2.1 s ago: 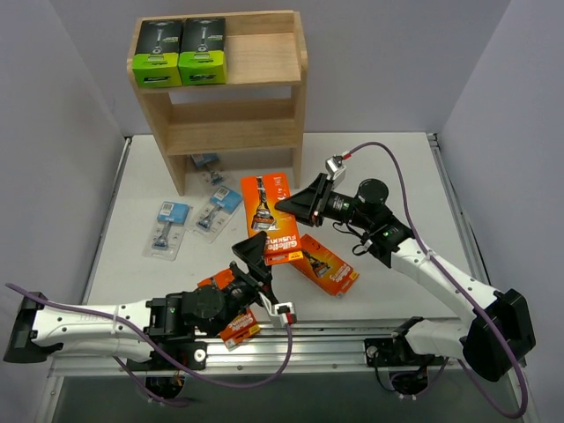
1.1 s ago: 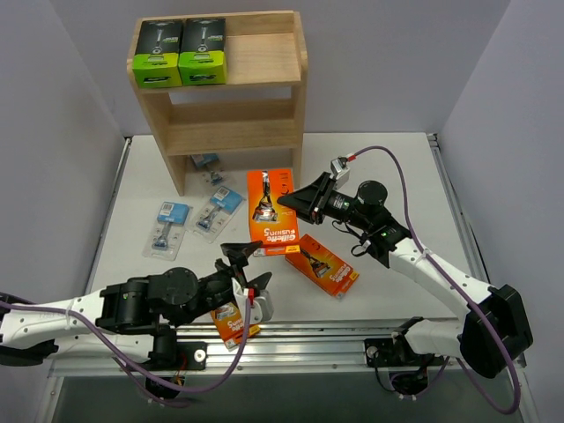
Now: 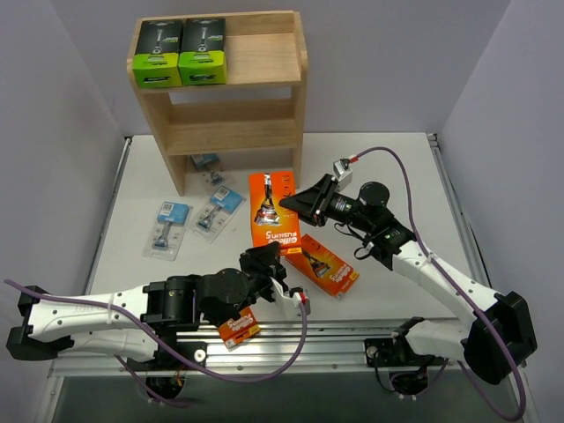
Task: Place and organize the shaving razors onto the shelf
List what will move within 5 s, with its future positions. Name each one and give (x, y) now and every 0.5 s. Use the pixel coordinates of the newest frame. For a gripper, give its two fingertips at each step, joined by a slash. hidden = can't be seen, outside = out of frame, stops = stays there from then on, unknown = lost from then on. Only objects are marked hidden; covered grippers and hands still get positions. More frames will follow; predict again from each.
orange Gillette razor box: (275, 213) (275, 213) (264, 210) (259, 203) (261, 142) (263, 88) (275, 67) (271, 60) (275, 56) (277, 56) (278, 53)
left gripper: (279, 243)/(281, 254) (279, 242)/(280, 252) (269, 239)/(270, 248) (264, 233)/(266, 242) (268, 170)/(271, 178) (264, 110)/(267, 118) (271, 75)/(274, 83) (263, 66)/(266, 74) (261, 63)/(264, 71) (263, 59)/(266, 68) (275, 59)/(278, 67)
right gripper: (279, 203)/(285, 209) (279, 203)/(285, 209) (281, 195)/(285, 207) (305, 186)/(307, 201) (328, 189)/(329, 204) (334, 194)/(338, 207) (336, 200)/(342, 212) (335, 203)/(343, 216) (334, 207)/(342, 219) stops

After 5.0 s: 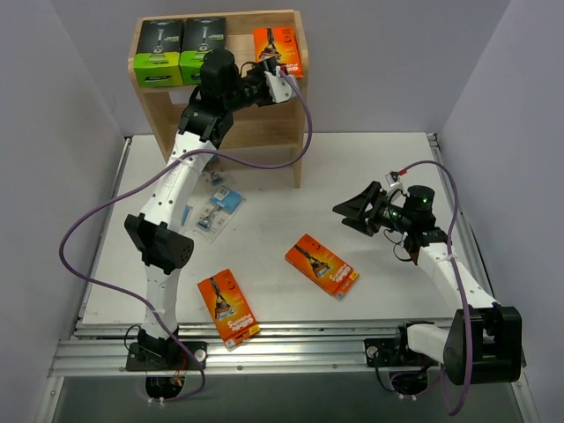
orange Gillette razor box: (279, 53) (279, 52) (278, 53) (276, 52) (274, 52) (275, 51) (276, 49) (272, 42) (275, 46) (278, 51) (278, 55)
left gripper: (276, 59)/(279, 67) (276, 58)/(279, 66) (268, 56)/(272, 63) (262, 54)/(268, 62) (261, 56)/(265, 63) (262, 56)/(267, 63) (266, 56)/(272, 63) (267, 56)/(282, 62) (266, 59)/(283, 66) (265, 62)/(285, 70) (270, 59)/(287, 72)

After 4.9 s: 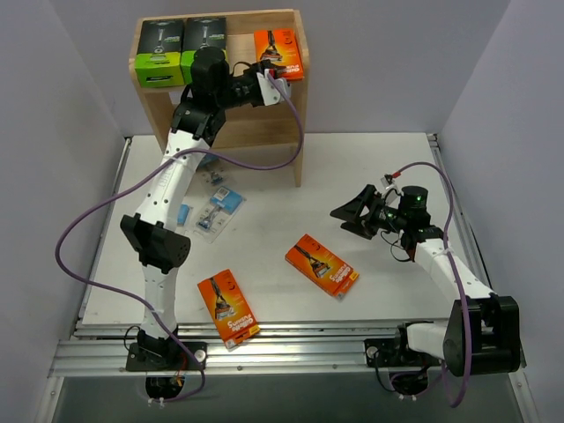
left gripper: (270, 61)/(286, 68) (269, 53)/(289, 84) (269, 48)/(290, 94) (234, 50)/(282, 92) (233, 65)/(268, 88) (244, 73)/(263, 86) (254, 76)/(263, 83) (258, 73)/(267, 77) (257, 70)/(266, 73) (250, 63)/(269, 72) (233, 55)/(274, 76)

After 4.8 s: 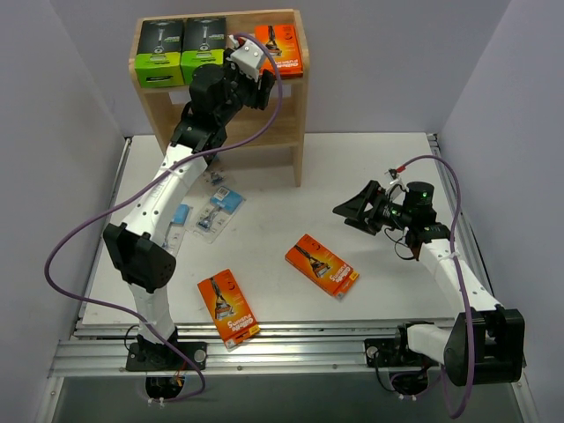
orange Gillette razor box: (322, 265) (322, 265) (322, 265) (322, 265) (322, 265) (322, 265) (322, 265) (321, 265) (319, 264) (308, 259) (273, 240)
left gripper: (243, 58)/(274, 74) (222, 52)/(273, 78) (210, 102)/(257, 125) (198, 151)/(240, 174) (162, 182)/(221, 202) (155, 190)/(216, 206) (156, 192)/(217, 207) (159, 192)/(219, 208) (164, 192)/(223, 209) stops
right gripper: (332, 210)/(345, 221) (333, 210)/(345, 222) (332, 224)/(348, 235) (331, 239)/(350, 248) (329, 263)/(346, 271) (333, 279)/(343, 286) (341, 286)/(346, 292) (339, 285)/(344, 292) (339, 281)/(344, 288) (334, 272)/(338, 278) (300, 248)/(304, 253)

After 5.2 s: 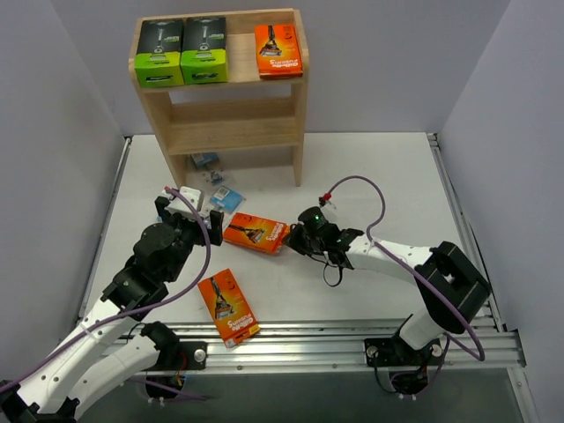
orange Gillette razor box: (256, 233) (248, 242) (248, 242) (248, 242) (254, 236) (259, 231) (264, 226) hidden hidden hidden hidden
left gripper: (163, 197)/(223, 211) (164, 197)/(224, 211) (165, 197)/(225, 211) (168, 196)/(226, 212) (175, 193)/(233, 216) (182, 190)/(240, 220) (194, 188)/(249, 225) (250, 198)/(283, 249) (272, 193)/(303, 244) (282, 200)/(304, 236) (290, 216)/(297, 230)
right gripper: (283, 239)/(286, 243) (277, 236)/(287, 245) (284, 250)/(293, 256) (279, 245)/(286, 251) (279, 234)/(285, 239) (280, 223)/(284, 227) (281, 213)/(284, 216) (288, 214)/(291, 217) (296, 219)/(299, 222) (301, 223)/(304, 227) (303, 221)/(306, 229)

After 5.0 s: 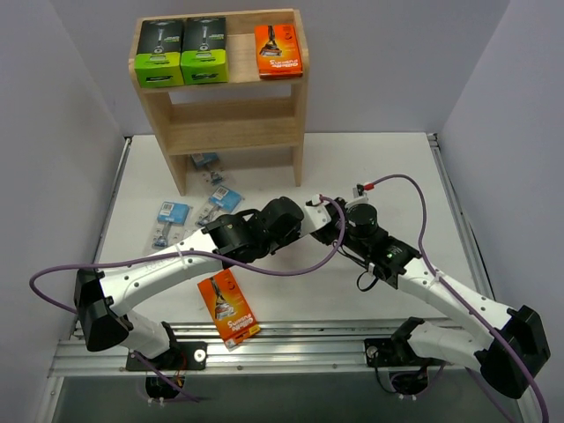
orange Gillette razor box: hidden hidden (270, 285) (273, 285) (274, 286) (274, 286) (274, 286) (274, 286) (269, 273) (263, 259) (256, 252)
left gripper: (290, 216)/(297, 230) (290, 217)/(296, 229) (273, 209)/(278, 220) (243, 195)/(268, 228) (202, 192)/(249, 228) (184, 191)/(237, 217) (178, 193)/(234, 214) (176, 194)/(232, 213) (190, 202)/(241, 230) (204, 210)/(250, 248) (225, 220)/(260, 270)
right gripper: (303, 222)/(306, 229) (305, 212)/(311, 233) (306, 207)/(313, 226) (300, 244)/(313, 257) (287, 291)/(302, 297) (290, 309)/(305, 316) (285, 311)/(296, 317) (285, 314)/(289, 318) (279, 297)/(282, 301) (272, 279)/(275, 283) (265, 265)/(268, 269)

